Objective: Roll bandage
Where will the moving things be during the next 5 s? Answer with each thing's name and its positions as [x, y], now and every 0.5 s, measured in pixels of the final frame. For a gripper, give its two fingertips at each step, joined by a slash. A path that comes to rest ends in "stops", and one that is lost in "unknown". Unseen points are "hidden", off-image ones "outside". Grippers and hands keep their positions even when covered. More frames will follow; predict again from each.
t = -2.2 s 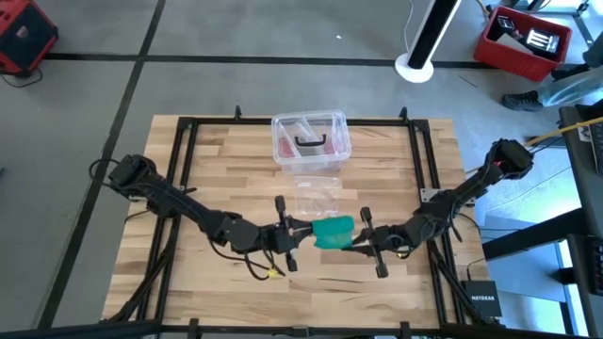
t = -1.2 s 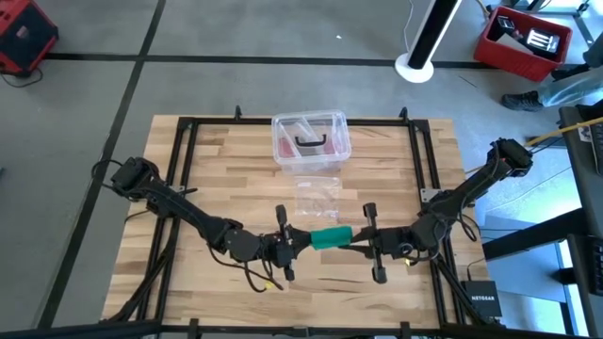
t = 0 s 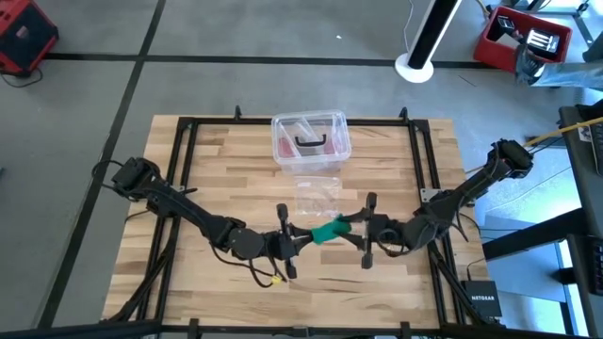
green bandage: [331, 231] [331, 235] [328, 240] [326, 244] [327, 246] [328, 248] [328, 250] stops
robot's left gripper: [318, 237]/[319, 238] [321, 239]/[321, 240] [321, 241]/[321, 242] [317, 242]/[318, 243] [317, 242]/[317, 243] [317, 242]/[317, 243] [316, 243]/[316, 244] [310, 251]/[310, 259] [320, 235]/[321, 241] [322, 242]/[323, 248] [323, 245]/[324, 250]
robot's right gripper: [333, 229]/[334, 218] [330, 226]/[333, 214] [325, 231]/[329, 221] [322, 236]/[326, 226] [322, 246]/[323, 235] [333, 244]/[333, 233] stops

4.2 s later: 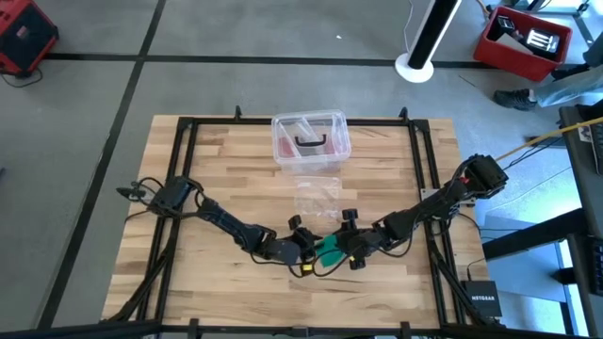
green bandage: [329, 250] [330, 252] [332, 253] [334, 256] [337, 259] [339, 263] stops
clear plastic bag: [318, 199] [318, 199] [318, 199] [318, 199] [318, 199] [318, 199] [317, 200] [316, 204] [313, 213] [312, 222] [312, 224]
robot's left gripper: [321, 239]/[323, 244] [322, 244]/[323, 249] [329, 250]/[330, 255] [327, 250]/[328, 256] [326, 255]/[327, 261] [323, 252]/[324, 257] [316, 243]/[317, 249] [299, 203]/[301, 208] [297, 226]/[298, 232] [286, 202]/[291, 209] [291, 212]/[293, 220]
robot's right gripper: [336, 244]/[334, 233] [330, 245]/[329, 234] [338, 254]/[336, 243] [337, 258]/[335, 247] [338, 258]/[336, 247] [345, 273]/[343, 262] [350, 261]/[349, 250] [324, 212]/[327, 202] [328, 238]/[329, 227] [322, 238]/[323, 228] [318, 243]/[319, 232]

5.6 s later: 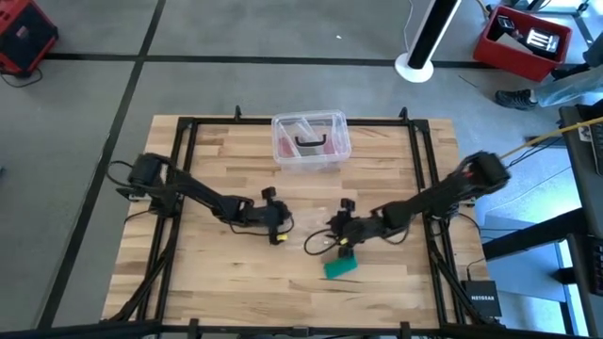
robot's left gripper: [290, 215]/[290, 215] [294, 209]/[294, 209] [294, 210]/[294, 210] [295, 210]/[295, 210] [297, 211]/[298, 214] [320, 204]/[322, 215] [328, 209]/[329, 218] [329, 212]/[329, 214] [325, 216]/[325, 218] [318, 217]/[318, 219] [315, 217]/[315, 219]
robot's right gripper: [326, 235]/[327, 224] [344, 215]/[347, 204] [337, 224]/[338, 215] [330, 220]/[331, 212] [326, 216]/[326, 215] [322, 216]/[322, 216] [322, 213]/[322, 213] [322, 213]/[322, 213] [322, 213]/[322, 213] [322, 216]/[322, 216] [322, 221]/[322, 221]

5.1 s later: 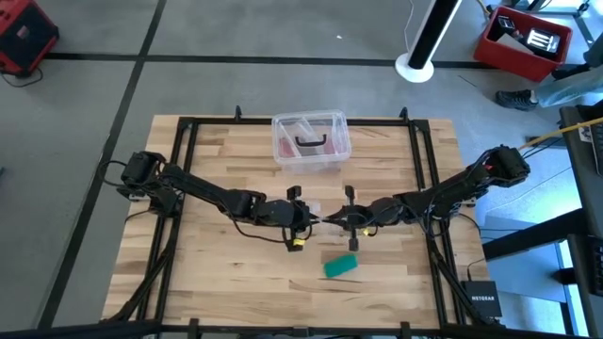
clear plastic bag: [315, 220] [332, 232] [344, 232] [334, 236] [329, 237] stops
robot's left gripper: [315, 216]/[315, 218] [308, 216]/[308, 218] [300, 217]/[300, 219] [306, 195]/[308, 207] [309, 219]/[308, 231] [313, 218]/[312, 230] [313, 217]/[313, 229] [306, 214]/[306, 226] [306, 215]/[306, 227] [308, 213]/[307, 225] [312, 215]/[312, 227]
robot's right gripper: [323, 223]/[323, 223] [333, 220]/[333, 219] [339, 218]/[339, 218] [326, 230]/[326, 230] stops

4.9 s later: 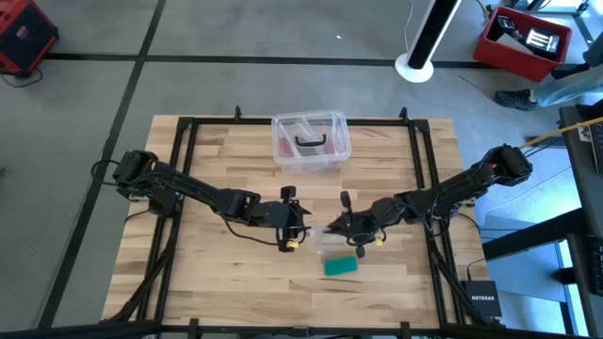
clear plastic bag: [329, 240] [331, 244] [327, 233] [322, 223] [318, 214] [316, 208] [311, 203] [308, 197] [303, 204] [301, 211] [299, 219]
robot's left gripper: [310, 214]/[310, 225] [315, 222]/[314, 234] [315, 217]/[315, 222] [299, 212]/[299, 212] [301, 206]/[301, 206] [300, 207]/[300, 207] [299, 212]/[299, 212] [299, 212]/[299, 213] [295, 210]/[295, 210] [281, 187]/[281, 187] [281, 204]/[281, 204]
robot's right gripper: [323, 231]/[323, 231] [322, 231]/[322, 231] [322, 231]/[322, 231] [332, 207]/[332, 201] [305, 227]/[303, 219] [302, 215]/[299, 210] [304, 208]/[303, 208] [304, 209]/[301, 202] [309, 207]/[308, 206] [298, 218]/[298, 218] [298, 236]/[298, 235]

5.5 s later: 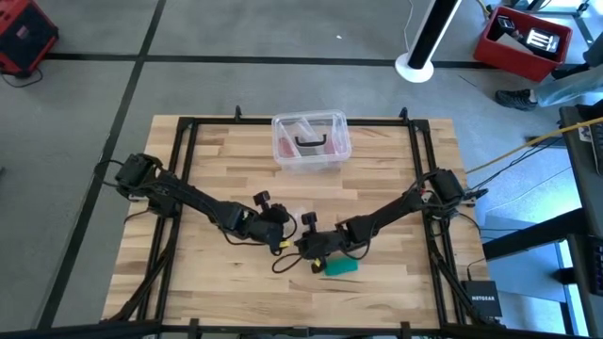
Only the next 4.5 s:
green bandage: [341, 266] [341, 266] [341, 266] [341, 266] [341, 266] [336, 264] [324, 261] [312, 257] [301, 261] [298, 264]
clear plastic bag: [297, 226] [297, 226] [296, 222] [297, 219] [298, 218] [299, 221] [302, 226] [305, 232] [310, 246] [316, 249]
robot's left gripper: [287, 215]/[287, 215] [289, 213]/[289, 213] [289, 219]/[289, 219] [289, 220]/[289, 220] [288, 219]/[288, 220] [288, 219]/[288, 220] [288, 220]/[288, 220] [297, 232]/[297, 232] [305, 244]/[305, 244] [306, 244]/[306, 244]
robot's right gripper: [296, 243]/[296, 243] [296, 249]/[296, 249] [296, 247]/[295, 243] [295, 248]/[294, 237] [331, 265]/[327, 252] [333, 274]/[329, 258] [330, 273]/[327, 263] [306, 267]/[305, 263] [295, 274]/[293, 271] [295, 284]/[293, 281]

